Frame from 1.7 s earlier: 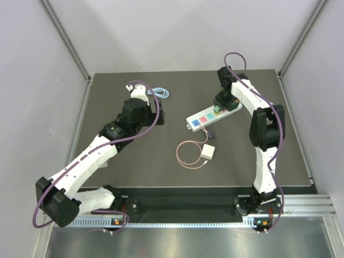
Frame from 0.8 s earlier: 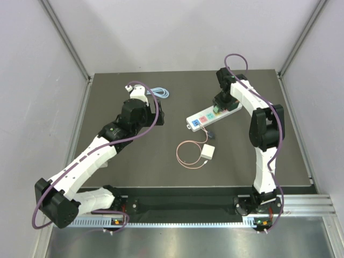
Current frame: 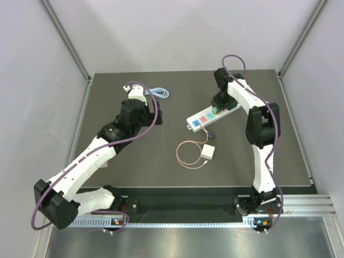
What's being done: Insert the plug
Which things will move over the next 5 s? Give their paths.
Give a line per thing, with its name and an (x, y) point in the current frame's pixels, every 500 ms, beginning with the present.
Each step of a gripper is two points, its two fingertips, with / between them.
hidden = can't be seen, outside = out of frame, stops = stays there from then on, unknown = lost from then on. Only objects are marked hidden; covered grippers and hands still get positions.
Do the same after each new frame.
white square charger: (208, 152) (208, 152) (208, 152) (208, 152) (208, 152) (208, 152) (208, 152) (208, 152) hidden (210, 155) (219, 155)
robot's left gripper: (142, 114)/(161, 113) (142, 114)/(161, 113) (144, 114)/(163, 115) (164, 125)/(178, 128) (189, 129)/(201, 130) (201, 132)/(212, 135) (206, 137)/(220, 143) (203, 143)/(216, 149) (199, 152)/(212, 158) (202, 154)/(212, 158) (215, 154)/(220, 162)
robot's right gripper: (215, 110)/(217, 113) (214, 110)/(217, 112) (209, 100)/(219, 109) (216, 105)/(230, 113) (225, 137)/(239, 140) (229, 139)/(243, 144) (245, 133)/(257, 142) (243, 132)/(254, 141) (242, 134)/(253, 143) (239, 134)/(251, 142) (236, 128)/(247, 134)

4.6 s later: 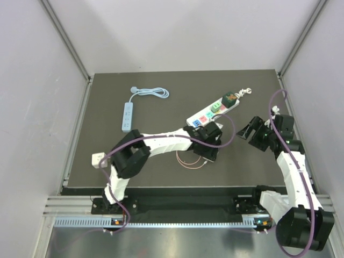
white square charger: (210, 155) (223, 155) (219, 137) (215, 104) (213, 93) (216, 90) (219, 86) (208, 100) (199, 106) (200, 111) (200, 111)
robot's left gripper: (205, 155)/(214, 159) (217, 155)/(221, 163) (212, 139)/(219, 144) (218, 111)/(220, 103) (214, 101)/(213, 91) (214, 100)/(212, 90) (199, 108)/(199, 96) (173, 112)/(184, 108) (160, 118)/(176, 121) (149, 113)/(167, 116) (148, 113)/(166, 117)
robot's right gripper: (237, 134)/(249, 141) (236, 125)/(246, 131) (238, 120)/(249, 125) (223, 110)/(236, 106) (208, 103)/(220, 97) (207, 94)/(211, 92) (217, 90)/(223, 88) (207, 103)/(212, 100) (198, 110)/(202, 107) (200, 115)/(204, 113) (200, 115)/(204, 112)

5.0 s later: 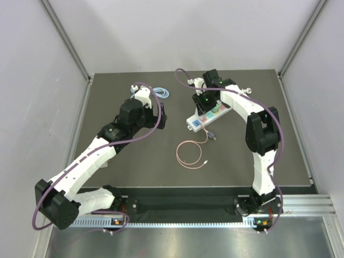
robot's left gripper: (148, 114)/(166, 117) (148, 114)/(166, 117) (148, 114)/(166, 117) (148, 114)/(166, 117) (148, 114)/(166, 117) (148, 114)/(166, 117) (148, 114)/(166, 117) (147, 114)/(166, 117) (146, 114)/(164, 116) (146, 115)/(164, 114) (155, 117)/(169, 113)
robot's right gripper: (200, 115)/(204, 112) (200, 114)/(204, 112) (200, 114)/(204, 112) (200, 114)/(204, 111) (201, 113)/(205, 110) (200, 115)/(204, 111) (201, 115)/(204, 113) (200, 116)/(204, 114) (200, 117)/(205, 113) (202, 110)/(212, 103) (211, 139)/(218, 131)

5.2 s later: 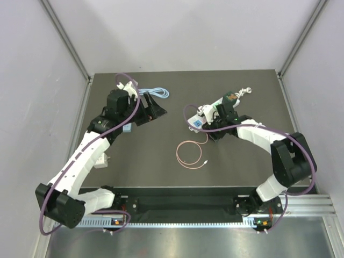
small grey-blue plug: (211, 135) hidden hidden hidden hidden hidden hidden hidden hidden hidden (128, 110)
pink cable: (192, 150) (192, 150) (191, 150) (190, 149) (190, 149) (189, 149) (189, 149) (184, 147) (170, 136) (156, 125) (155, 127)
robot's left gripper: (154, 117)/(166, 111) (155, 119)/(165, 113) (159, 116)/(167, 112) (173, 119)/(182, 118) (183, 128)/(190, 128) (185, 131)/(190, 131) (187, 132)/(190, 132) (178, 121)/(183, 122) (146, 92)/(150, 88) (127, 104)/(129, 99) (126, 113)/(127, 109)
robot's right gripper: (210, 137)/(215, 131) (210, 138)/(212, 136) (197, 129)/(200, 125) (188, 133)/(190, 128) (187, 132)/(189, 127) (186, 132)/(189, 127) (186, 132)/(188, 128) (188, 139)/(202, 121) (205, 129)/(224, 121) (201, 130)/(220, 125) (201, 128)/(221, 122)

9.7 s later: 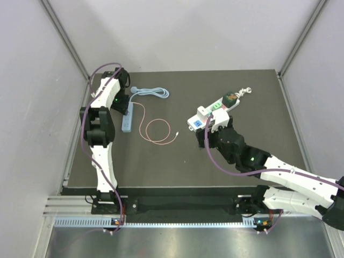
robot's right gripper: (197, 133)/(216, 124) (196, 133)/(216, 125) (196, 133)/(216, 125) (197, 133)/(216, 125) (196, 134)/(216, 125) (196, 135)/(215, 126) (194, 135)/(213, 126) (194, 135)/(213, 126) (191, 138)/(210, 128) (189, 140)/(209, 130) (189, 142)/(209, 131)

